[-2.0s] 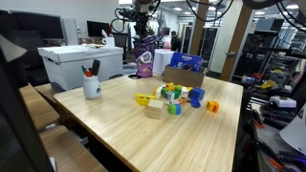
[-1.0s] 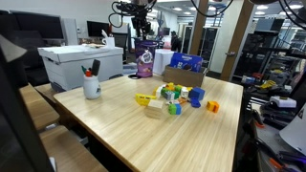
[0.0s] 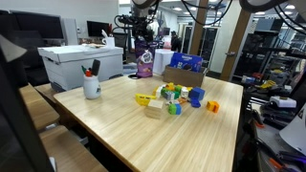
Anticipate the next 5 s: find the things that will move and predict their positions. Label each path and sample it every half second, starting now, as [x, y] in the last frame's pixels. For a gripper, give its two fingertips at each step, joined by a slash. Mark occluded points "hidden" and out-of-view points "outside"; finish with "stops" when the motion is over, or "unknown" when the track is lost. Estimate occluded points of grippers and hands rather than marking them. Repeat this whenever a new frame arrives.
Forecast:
purple Mini Eggs bag: [145, 58] [145, 59] [145, 59] [146, 59] [146, 59] [145, 60] [144, 61] [143, 57] [142, 50] [144, 45] [147, 40]
gripper: [148, 48]/[138, 44] [147, 54]/[137, 50] [144, 55]/[138, 53] [142, 54]/[140, 54] [141, 54]/[141, 54] [140, 53]/[140, 53] [139, 50]/[138, 49] [137, 47]/[137, 47] [137, 39]/[137, 39] [138, 32]/[138, 32] [141, 29]/[141, 29]

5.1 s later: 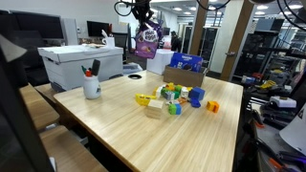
purple Mini Eggs bag: [148, 39] [152, 37] [156, 34] [161, 32] [169, 32] [178, 32] [187, 33] [190, 34] [194, 35] [197, 37] [198, 39]
gripper: [142, 28]/[142, 28] [145, 24]/[145, 24] [148, 21]/[148, 21] [155, 19]/[155, 19] [164, 20]/[164, 20] [174, 20]/[174, 20] [183, 21]/[183, 21] [188, 22]/[187, 22] [190, 22]/[190, 22] [192, 24]/[192, 24] [193, 28]/[192, 28]

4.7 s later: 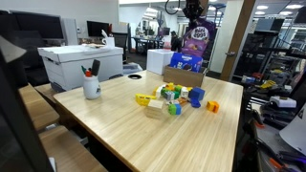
purple Mini Eggs bag: [198, 38] [198, 40] [196, 42] [193, 44] [193, 43] [194, 41] [195, 39] [198, 38] [200, 39] [202, 40] [202, 43]
gripper: [193, 26]/[192, 26] [192, 30]/[192, 30] [190, 31]/[190, 31] [187, 35]/[187, 35] [187, 35]/[186, 35] [187, 32]/[187, 32] [189, 29]/[189, 29] [193, 28]/[192, 28] [195, 27]/[195, 27] [198, 28]/[197, 28] [197, 32]/[196, 32]

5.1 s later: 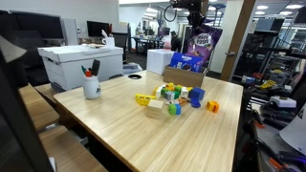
purple Mini Eggs bag: [202, 44] [201, 47] [198, 49] [195, 51] [193, 53] [191, 55] [189, 55] [186, 58] [184, 59] [184, 59] [184, 57]
gripper: [196, 33]/[196, 33] [196, 35]/[195, 35] [192, 37]/[192, 37] [188, 42]/[188, 42] [185, 46]/[185, 46] [182, 47]/[182, 46] [180, 46]/[180, 46] [178, 52]/[178, 52] [176, 55]/[176, 55] [175, 54]/[175, 54] [176, 49]/[175, 49]

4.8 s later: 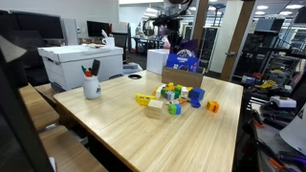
gripper: [175, 52]/[175, 52] [176, 45]/[176, 45] [176, 45]/[176, 45] [175, 53]/[175, 53] [174, 54]/[172, 54] [171, 48]/[166, 47] [170, 45]/[158, 43] [170, 48]/[155, 47] [170, 52]/[154, 51] [166, 50]/[151, 51] [167, 48]/[154, 50]

